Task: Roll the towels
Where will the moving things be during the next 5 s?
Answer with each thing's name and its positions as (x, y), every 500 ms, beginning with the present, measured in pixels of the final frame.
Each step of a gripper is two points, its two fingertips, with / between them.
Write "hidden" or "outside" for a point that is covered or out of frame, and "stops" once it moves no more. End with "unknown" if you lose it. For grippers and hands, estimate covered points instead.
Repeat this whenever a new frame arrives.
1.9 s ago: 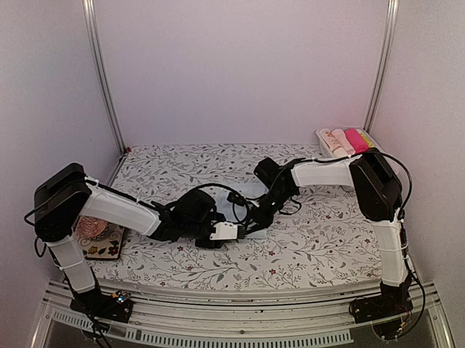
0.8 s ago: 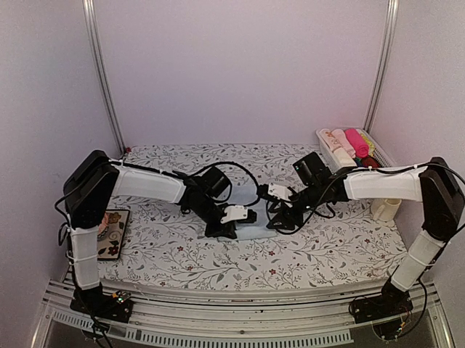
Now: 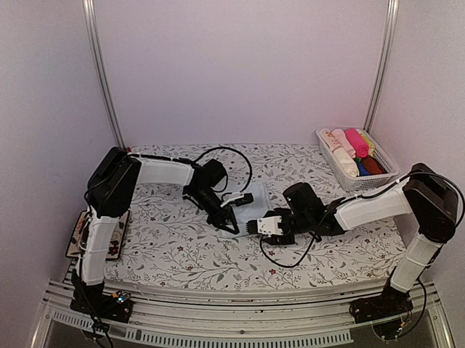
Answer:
robot's left gripper: (236, 231)/(236, 232) (236, 231)/(236, 232) (226, 224)/(227, 235) (212, 206)/(215, 231) (224, 223)/(224, 239) (228, 224)/(228, 237) (231, 231)/(231, 232) (233, 228)/(233, 229) (237, 226)/(237, 227) (236, 226)/(236, 227) (234, 223)/(234, 228)
robot's right gripper: (260, 240)/(259, 224) (254, 233)/(253, 225) (249, 231)/(249, 228) (246, 231)/(246, 229) (246, 230)/(246, 228) (248, 229)/(249, 227) (254, 226)/(257, 220) (273, 228)/(274, 211) (261, 240)/(260, 221) (257, 236)/(257, 220) (252, 228)/(252, 223)

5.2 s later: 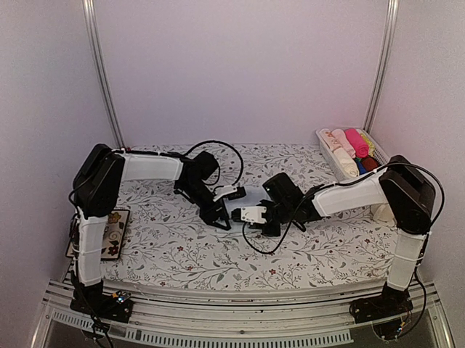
robot's left gripper: (227, 220)/(228, 229) (213, 205)/(216, 223) (229, 215)/(229, 234) (232, 221)/(232, 233) (235, 223)/(235, 226) (236, 226)/(236, 228) (238, 224)/(238, 225) (237, 223)/(237, 224) (233, 219)/(235, 226) (218, 198)/(222, 216) (230, 224)/(230, 243)
robot's right gripper: (251, 228)/(250, 224) (250, 225)/(250, 222) (248, 222)/(249, 220) (249, 220)/(249, 218) (250, 220)/(252, 215) (271, 216)/(273, 201) (263, 233)/(261, 212) (257, 230)/(256, 214) (254, 222)/(254, 219) (250, 227)/(250, 225) (249, 229)/(249, 228)

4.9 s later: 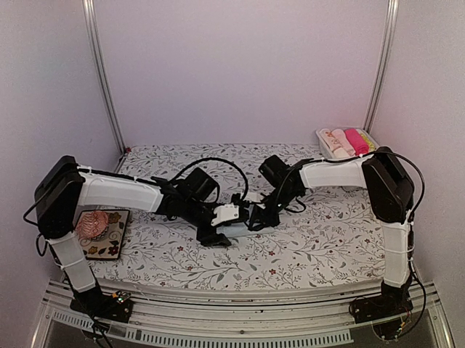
robot's left gripper: (229, 225)/(229, 244) (232, 225)/(233, 235) (234, 230)/(234, 233) (233, 222)/(233, 223) (232, 219)/(232, 220) (231, 219)/(231, 220) (228, 217)/(230, 218) (211, 194)/(217, 205) (221, 213)/(224, 233) (228, 222)/(231, 241) (228, 226)/(230, 237)
robot's right gripper: (249, 230)/(250, 228) (249, 229)/(249, 227) (256, 230)/(257, 221) (271, 234)/(270, 218) (258, 231)/(257, 213) (252, 229)/(251, 212) (251, 219)/(251, 217) (249, 222)/(250, 221) (247, 228)/(247, 227) stops

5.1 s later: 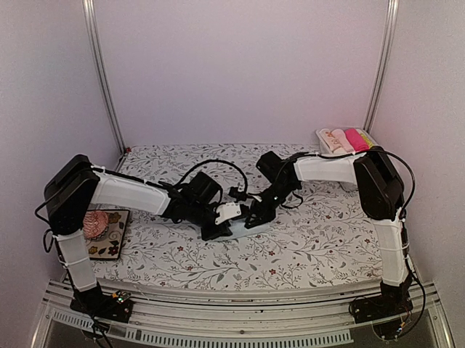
light blue towel: (243, 222) (244, 221) (243, 215) (245, 207) (245, 200) (245, 196) (246, 197) (249, 198) (248, 198) (255, 192) (282, 175)
robot's left gripper: (229, 229)/(230, 235) (234, 228)/(234, 229) (234, 219)/(235, 219) (237, 210)/(237, 210) (238, 201)/(239, 201) (239, 201)/(240, 200) (247, 203)/(247, 202) (249, 204)/(249, 203) (247, 203)/(247, 202) (240, 209)/(242, 198) (227, 189)/(237, 172)
robot's right gripper: (247, 227)/(248, 224) (270, 212)/(278, 198) (282, 187)/(300, 175) (275, 178)/(293, 180) (265, 192)/(281, 202) (258, 196)/(270, 209) (250, 192)/(260, 205) (247, 195)/(255, 205) (245, 198)/(250, 206) (247, 200)/(248, 202) (281, 163)/(283, 164)

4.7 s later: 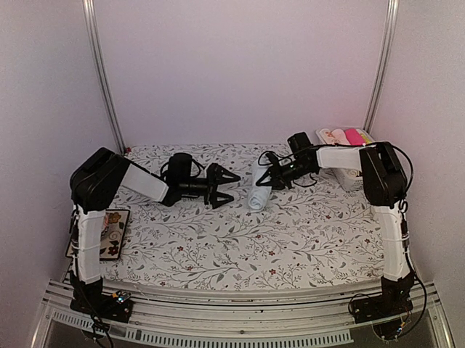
light blue towel: (261, 187) (300, 164) (339, 133) (366, 145) (361, 156) (333, 154) (347, 145) (336, 139) (335, 151) (336, 159) (336, 161)
white basket of rolled towels: (357, 160) (357, 160) (357, 160) (357, 160) (357, 160) (344, 163) stops
robot's left gripper: (233, 198)/(239, 179) (214, 191)/(227, 176) (197, 185)/(210, 172) (198, 186)/(211, 173) (201, 188)/(214, 175) (201, 188)/(214, 175) (202, 188)/(215, 175) (205, 190)/(218, 176) (205, 190)/(218, 176) (206, 190)/(218, 177) (203, 193)/(217, 180)
robot's right gripper: (259, 185)/(261, 187) (298, 159)/(300, 160) (337, 134)/(340, 135) (364, 146)/(367, 146) (357, 159)/(360, 160) (328, 158)/(331, 158) (342, 146)/(344, 147) (335, 130)/(336, 132) (333, 157)/(334, 160) (336, 165)/(337, 167) (335, 169)/(337, 172)

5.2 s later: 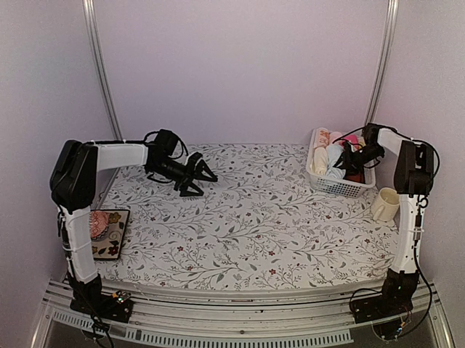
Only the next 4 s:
robot's left gripper: (203, 193)/(216, 180) (203, 192)/(216, 179) (203, 190)/(217, 177) (202, 191)/(216, 177) (202, 191)/(216, 178) (200, 192)/(215, 179) (198, 164)/(214, 153) (167, 138)/(187, 134) (131, 146)/(155, 148)
robot's right gripper: (334, 170)/(339, 174) (336, 166)/(345, 172) (340, 159)/(349, 164) (337, 146)/(342, 147) (330, 159)/(333, 160) (331, 163)/(335, 163) (331, 144)/(344, 143) (344, 133)/(368, 131) (357, 147)/(383, 146)

